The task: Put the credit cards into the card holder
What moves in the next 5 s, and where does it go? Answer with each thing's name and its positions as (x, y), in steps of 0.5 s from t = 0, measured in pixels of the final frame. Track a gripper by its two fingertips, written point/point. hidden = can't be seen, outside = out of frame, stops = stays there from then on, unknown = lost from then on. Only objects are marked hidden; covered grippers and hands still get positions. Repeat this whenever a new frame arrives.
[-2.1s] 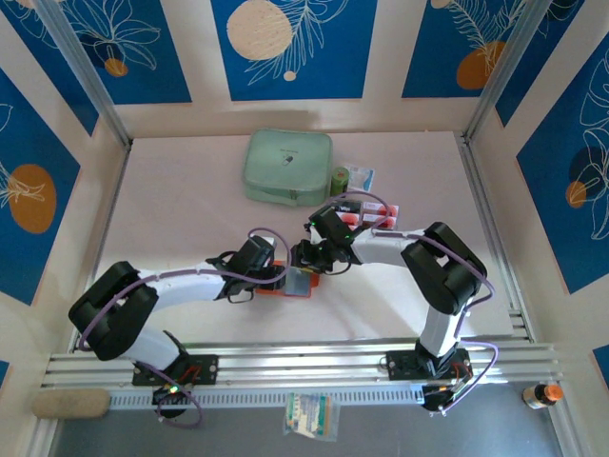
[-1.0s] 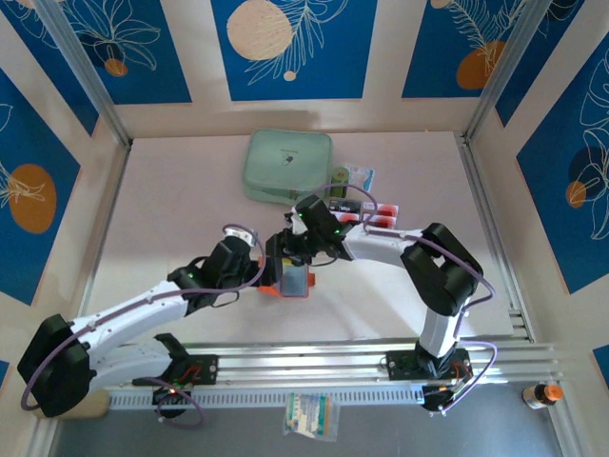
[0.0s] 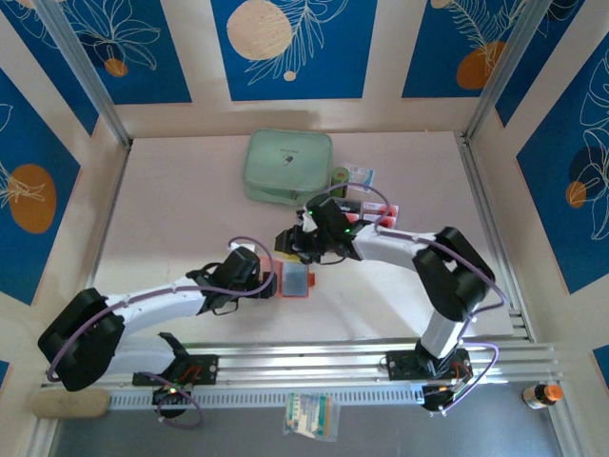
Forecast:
robot's right gripper: (275, 249)/(285, 255) (307, 267)/(320, 267) (323, 276)/(323, 276) (328, 257)/(340, 259) (319, 253)/(330, 255) (309, 234)/(319, 236) (306, 218)/(317, 218) (336, 226)/(348, 222) (334, 224)/(345, 218) (334, 225)/(343, 219) (333, 227)/(339, 223)

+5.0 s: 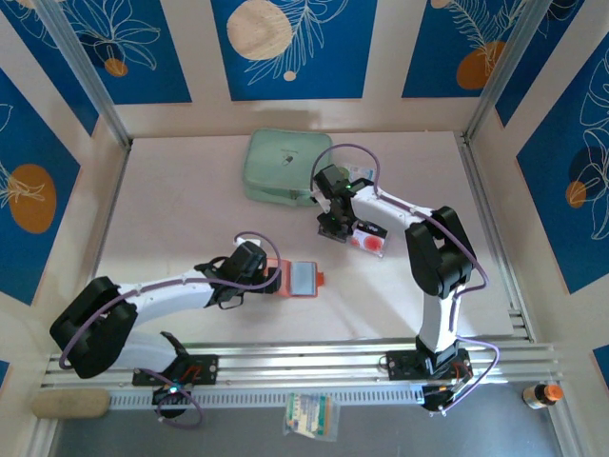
black credit card: (334, 231) (330, 227) (327, 224) (315, 233) (308, 245) (302, 257) (295, 269) (294, 269) (294, 273) stops
robot's right gripper: (333, 227)/(339, 223) (333, 225)/(333, 225) (328, 220)/(328, 220) (319, 229)/(319, 229) (317, 264)/(317, 264) (303, 265)/(303, 265) (301, 265)/(301, 265) (299, 265)/(299, 265) (301, 270)/(301, 270) stops

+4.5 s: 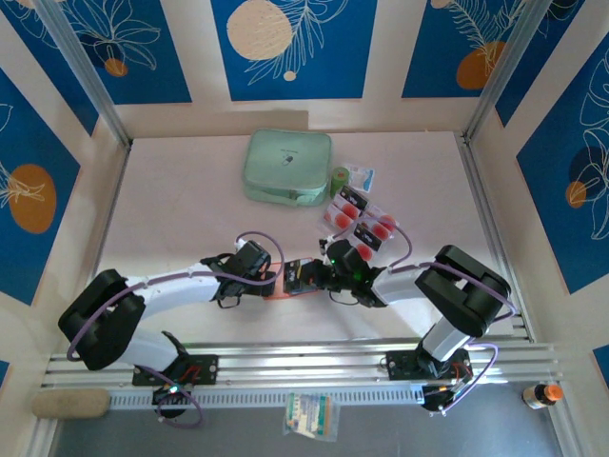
black credit card: (295, 277) (294, 277) (294, 278) (292, 278) (289, 279) (285, 279) (281, 280) (278, 279) stops
robot's right gripper: (300, 272)/(300, 272) (299, 275)/(299, 275) (301, 276)/(301, 276) (297, 276)/(297, 276) (291, 275)/(298, 277) (290, 269)/(295, 269) (289, 276)/(289, 276) (283, 275)/(283, 275) (287, 273)/(287, 273) (289, 278)/(289, 278) (285, 278)/(285, 278)

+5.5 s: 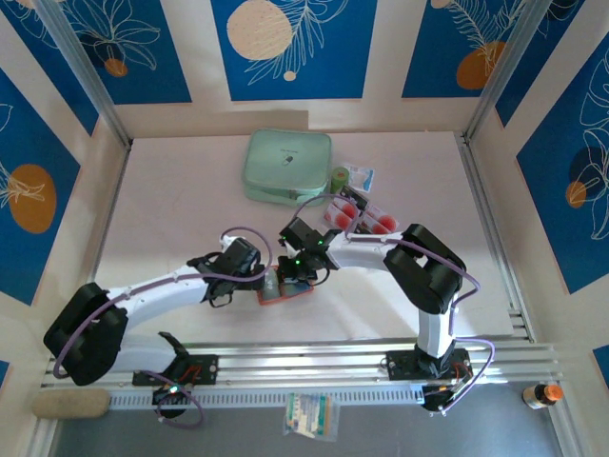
robot's left gripper: (221, 273)/(254, 274) (224, 265)/(257, 266) (218, 275)/(252, 275) (220, 273)/(254, 272) (223, 271)/(256, 269) (227, 272)/(260, 271) (226, 276)/(259, 275) (225, 276)/(259, 276) (226, 272)/(259, 272) (242, 251)/(275, 250) (265, 270)/(298, 273)
robot's right gripper: (282, 281)/(282, 281) (286, 271)/(286, 271) (287, 264)/(287, 264) (302, 270)/(302, 270) (304, 269)/(304, 269) (291, 266)/(291, 266) (286, 269)/(286, 269) (284, 272)/(284, 272) (284, 266)/(284, 266) (305, 260)/(305, 260) (307, 265)/(307, 265)

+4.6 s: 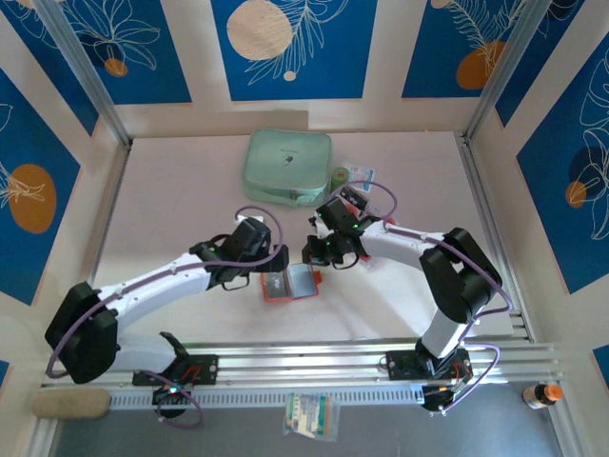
robot's left gripper: (248, 256)/(281, 255) (266, 272)/(299, 275) (264, 274)/(297, 278) (259, 278)/(288, 282) (261, 279)/(286, 282) (260, 279)/(286, 282) (253, 274)/(284, 278) (235, 264)/(268, 266) (224, 272)/(258, 274) (229, 276)/(262, 277) (232, 282)/(265, 284)
robot's right gripper: (306, 261)/(306, 261) (307, 266)/(307, 266) (303, 268)/(303, 268) (300, 269)/(300, 269) (299, 266)/(304, 267) (298, 270)/(303, 271) (292, 271)/(299, 272) (267, 259)/(280, 261) (255, 271)/(269, 273) stops

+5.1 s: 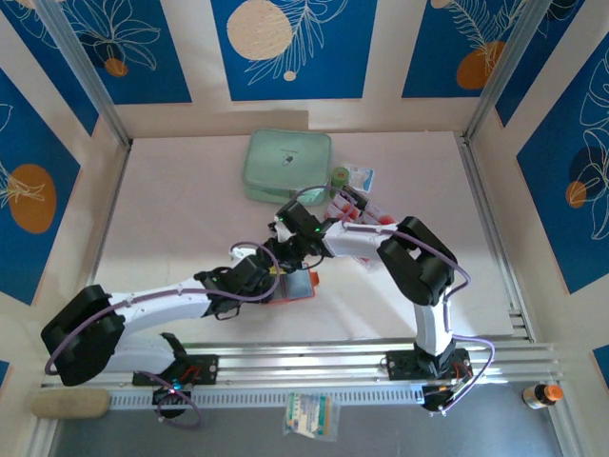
red and white credit card: (360, 251) (360, 251) (360, 251) (360, 251) (360, 251) (360, 251) (357, 252) (354, 253) (352, 253) (349, 250) (323, 246)
robot's right gripper: (256, 266)/(269, 269) (305, 238)/(319, 239) (350, 246)/(365, 242) (357, 248)/(370, 244) (355, 248)/(368, 243) (356, 242)/(369, 237) (354, 246)/(363, 241) (353, 247)/(360, 243) (354, 247)/(356, 246) (351, 244)/(351, 244) (327, 235)/(327, 235)

